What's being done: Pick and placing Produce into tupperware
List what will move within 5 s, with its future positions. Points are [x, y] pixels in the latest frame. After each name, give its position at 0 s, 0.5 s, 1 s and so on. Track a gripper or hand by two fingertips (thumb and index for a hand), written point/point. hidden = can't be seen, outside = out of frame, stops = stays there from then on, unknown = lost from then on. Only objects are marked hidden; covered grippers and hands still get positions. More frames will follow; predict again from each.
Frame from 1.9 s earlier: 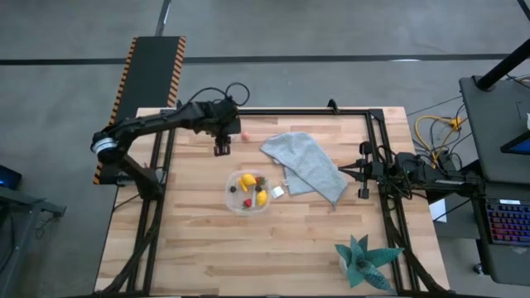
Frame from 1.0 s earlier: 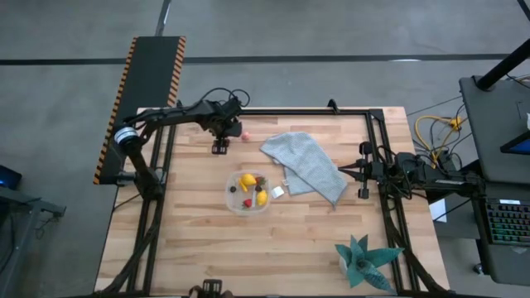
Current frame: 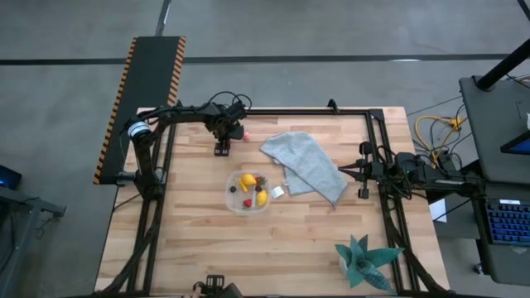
robot's left gripper: [229, 135]/[228, 145] [231, 132]/[231, 142] [231, 133]/[230, 143] [232, 134]/[231, 141] [231, 138]/[231, 141] [231, 137]/[231, 137] [232, 136]/[232, 136] [240, 146]/[240, 146] [245, 166]/[244, 166] [243, 183]/[243, 183] [242, 190]/[242, 190]

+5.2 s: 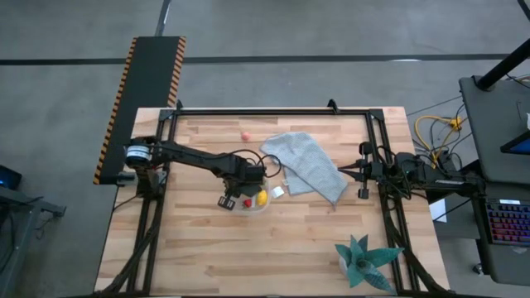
robot's left gripper: [241, 191]/[241, 192] [240, 190]/[239, 193] [240, 192]/[238, 197] [241, 188]/[238, 194] [243, 160]/[241, 166] [247, 131]/[244, 145] [244, 124]/[243, 138] [246, 126]/[245, 139] stops

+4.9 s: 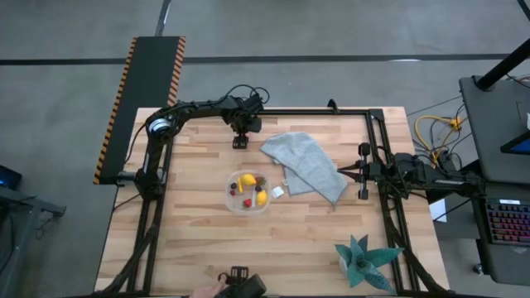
small pink fruit: [245, 137] hidden hidden hidden hidden hidden hidden hidden [248, 194] stops
human hand: [229, 286]/[224, 277] [227, 288]/[224, 281] [227, 292]/[224, 286] [232, 296]/[227, 294] outside outside outside outside outside outside outside
robot's left gripper: [247, 129]/[246, 139] [248, 131]/[248, 135] [247, 133]/[246, 135] [253, 134]/[253, 137] [255, 162]/[254, 165] [252, 181]/[251, 184] [251, 188]/[250, 191] [253, 188]/[251, 192] [254, 187]/[251, 194] [259, 181]/[255, 190] [240, 153]/[238, 163]

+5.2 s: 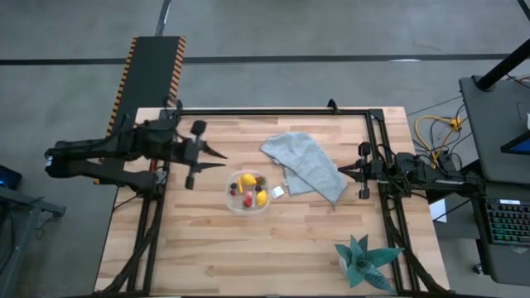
robot's left gripper: [224, 154]/[223, 159] [205, 161]/[205, 161] [193, 163]/[193, 163] [202, 164]/[202, 164] [207, 166]/[207, 166] [208, 167]/[208, 167] [209, 169]/[209, 169] [209, 176]/[209, 176] stops

